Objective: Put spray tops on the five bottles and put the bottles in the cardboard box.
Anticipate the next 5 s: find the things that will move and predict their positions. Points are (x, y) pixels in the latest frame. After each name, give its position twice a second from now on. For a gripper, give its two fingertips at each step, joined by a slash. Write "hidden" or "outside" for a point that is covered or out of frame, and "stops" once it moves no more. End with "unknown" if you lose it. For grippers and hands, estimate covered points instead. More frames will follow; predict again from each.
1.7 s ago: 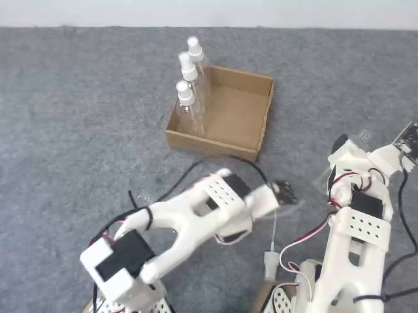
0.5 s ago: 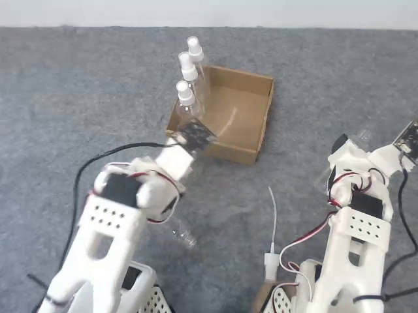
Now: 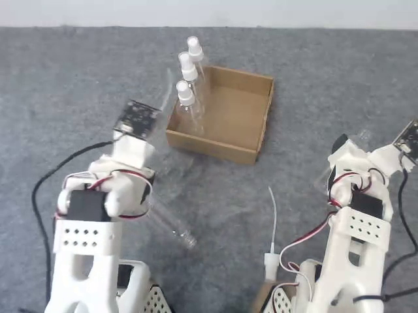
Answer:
white spray top with dip tube: (150, 130) (156, 151) (162, 173) (163, 177) (163, 177) (163, 177) (163, 177) (162, 177) (158, 176) stops
left gripper: (152, 145)/(140, 141) (151, 149)/(134, 147) (151, 153)/(129, 154) (156, 155)/(130, 157) (165, 152)/(137, 152) (163, 145)/(137, 145) (161, 140)/(138, 140) (165, 142)/(142, 142) (146, 152)/(123, 152) (121, 168)/(97, 169) (116, 161)/(92, 157)

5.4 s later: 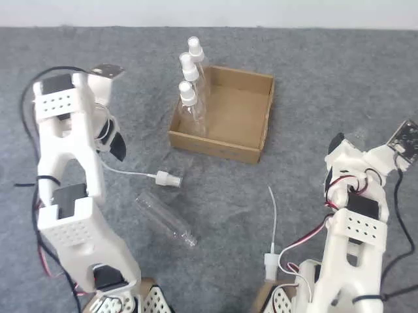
white spray top with dip tube: (159, 177) (159, 177) (159, 177) (160, 178) (165, 181) (171, 183) (172, 183) (172, 183) (171, 178) (167, 164) (161, 150)
left gripper: (122, 162)/(99, 153) (138, 168)/(119, 155) (156, 188)/(140, 171) (167, 192)/(153, 174) (171, 196)/(158, 176) (175, 200)/(163, 178) (179, 196)/(170, 178) (179, 193)/(172, 177) (177, 190)/(170, 173) (173, 176)/(166, 159) (168, 157)/(161, 144)

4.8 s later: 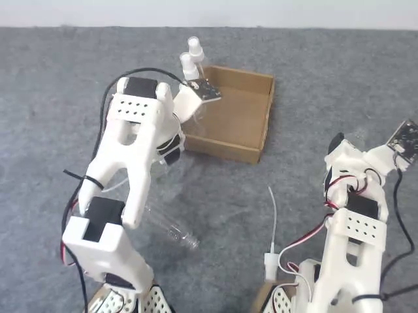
white spray top with dip tube: (163, 155) (159, 141) (157, 130) (152, 116) (143, 102) (137, 97) (130, 103) (122, 114) (124, 118) (140, 127) (143, 129)
clear plastic bottle: (340, 160) (338, 160) (337, 160) (326, 159) (302, 155) (281, 155) (259, 164) (233, 177) (215, 189) (214, 187) (215, 185)
left gripper: (169, 165)/(163, 149) (167, 146)/(157, 136) (167, 128)/(153, 123) (164, 111)/(145, 108) (156, 95)/(133, 96) (149, 87)/(126, 91) (142, 91)/(118, 97) (134, 103)/(110, 109) (136, 107)/(113, 112) (155, 116)/(130, 121) (158, 120)/(132, 123)
right gripper: (342, 133)/(361, 151) (336, 135)/(357, 152) (332, 135)/(354, 153) (317, 136)/(342, 151) (285, 138)/(315, 142) (261, 141)/(292, 138) (238, 154)/(268, 146) (211, 171)/(240, 159) (190, 189)/(215, 169) (190, 188)/(214, 166) (191, 185)/(215, 164)

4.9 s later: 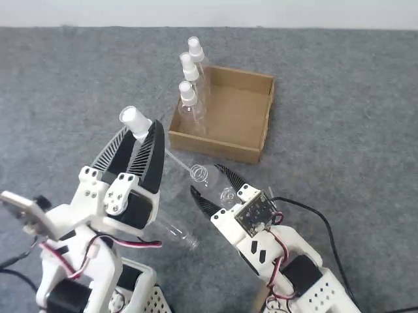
white spray top with dip tube: (142, 129) (147, 131) (152, 133) (156, 135) (172, 142) (181, 145) (190, 152) (196, 163) (193, 163) (197, 164) (203, 170)
left gripper: (157, 119)/(131, 123) (162, 121)/(136, 125) (166, 123)/(141, 126) (170, 125)/(144, 127) (185, 134)/(161, 134) (194, 140)/(170, 138) (204, 146)/(179, 141) (213, 151)/(183, 142) (195, 147)/(167, 141) (200, 153)/(180, 147) (209, 162)/(192, 154)
right gripper: (191, 185)/(215, 164) (190, 184)/(215, 163) (190, 184)/(215, 163) (189, 184)/(214, 162) (186, 177)/(212, 155) (187, 177)/(212, 155) (187, 177)/(212, 155) (187, 177)/(212, 155) (187, 178)/(212, 155) (189, 178)/(214, 154) (191, 181)/(215, 156)

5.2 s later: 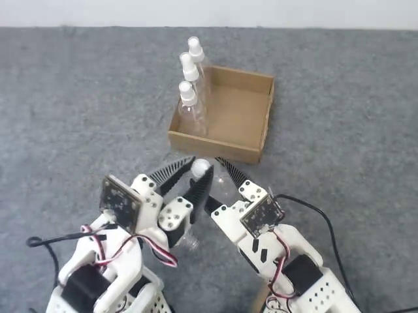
white spray top with dip tube: (206, 173) (212, 166) (212, 166) (212, 166) (205, 170) (207, 179) (217, 187) (219, 183) (225, 173) (229, 171) (235, 168)
clear plastic bottle: (218, 183) (218, 170) (217, 170) (217, 170) (210, 173) (208, 176) (211, 177) (215, 176) (223, 170) (229, 168) (236, 168)
left gripper: (213, 165)/(195, 156) (227, 188)/(212, 178) (212, 177)/(195, 168) (184, 155)/(165, 150) (180, 143)/(162, 141) (195, 147)/(179, 144) (211, 157)/(195, 150) (210, 157)/(194, 149) (198, 151)/(182, 145) (154, 137)/(141, 136) (123, 139)/(120, 139)
right gripper: (192, 182)/(216, 157) (197, 173)/(223, 153) (196, 173)/(222, 153) (196, 173)/(222, 153) (190, 179)/(215, 156) (187, 183)/(212, 159) (190, 183)/(215, 160) (195, 182)/(220, 159) (207, 173)/(234, 155) (212, 171)/(239, 154) (219, 168)/(246, 153)

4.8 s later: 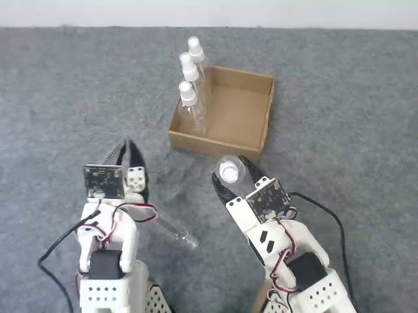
white spray top with dip tube: (229, 171) (244, 164) (238, 131) (227, 100) (230, 79) (236, 67) (254, 59) (255, 57) (267, 63) (268, 64) hidden
clear plastic bottle: (230, 170) (246, 166) (241, 135) (231, 108) (234, 96) (237, 88) (251, 81) (251, 80) (257, 82) (259, 83) hidden
left gripper: (130, 139)/(126, 140) (113, 139)/(110, 139) (113, 139)/(110, 139) (109, 139)/(106, 139) stops
right gripper: (213, 172)/(239, 156) (227, 163)/(256, 149) (220, 132)/(251, 116) (211, 102)/(243, 88) (218, 87)/(247, 78) (224, 78)/(253, 71) (239, 68)/(266, 68) (240, 67)/(267, 68) (246, 75)/(273, 75) (249, 69)/(279, 70) (236, 69)/(268, 68)

